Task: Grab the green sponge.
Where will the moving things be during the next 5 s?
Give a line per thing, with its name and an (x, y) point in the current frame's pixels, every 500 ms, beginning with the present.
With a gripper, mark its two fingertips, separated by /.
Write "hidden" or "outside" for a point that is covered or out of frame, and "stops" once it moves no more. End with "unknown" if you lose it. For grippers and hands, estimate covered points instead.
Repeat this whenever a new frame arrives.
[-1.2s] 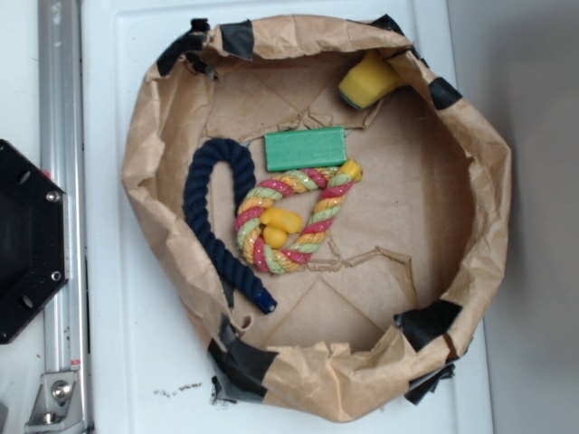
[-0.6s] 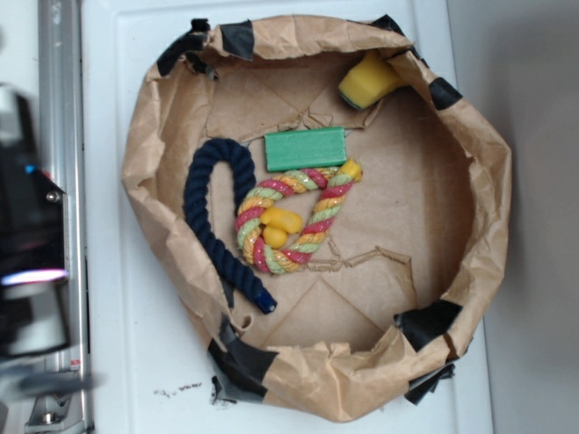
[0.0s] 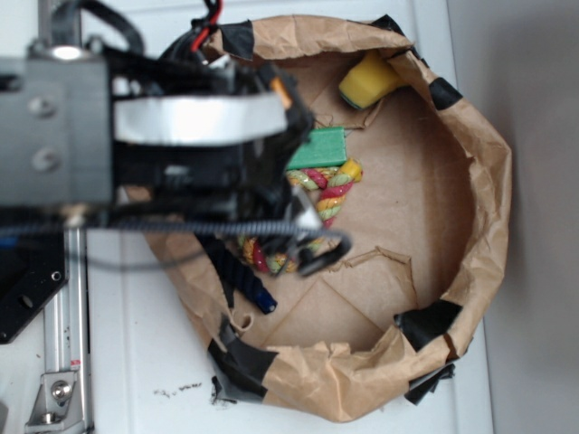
yellow and green sponge: (373, 79) (373, 79) hidden hidden (385, 77) (384, 78) (384, 79) (384, 79) hidden hidden (382, 76)
black robot gripper: (246, 131)/(264, 197) (325, 90)/(348, 149) (358, 66)/(372, 122) (381, 42)/(386, 96) (374, 65)/(377, 119) (322, 116)/(340, 186) (329, 105)/(348, 171) (348, 79)/(367, 137) (362, 56)/(385, 110) (353, 60)/(375, 114) (309, 65)/(330, 122)

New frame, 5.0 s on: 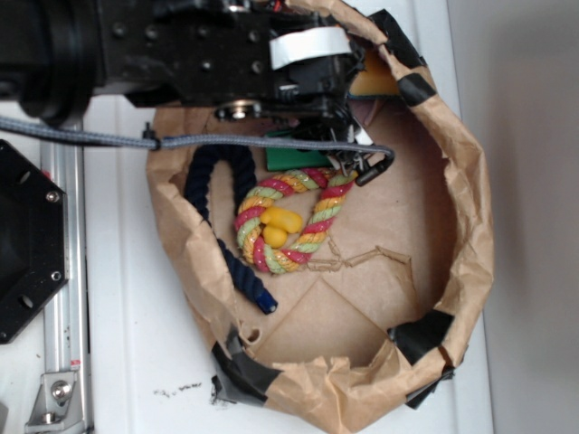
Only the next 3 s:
yellow and green sponge: (382, 76) (380, 75) (381, 74) (384, 75) (384, 78) (381, 91) (380, 104)
black robot gripper: (309, 65)/(330, 122) (304, 70)/(326, 124) (333, 61)/(356, 114) (349, 59)/(370, 107) (348, 70)/(365, 105) (342, 88)/(356, 113) (339, 98)/(353, 122)

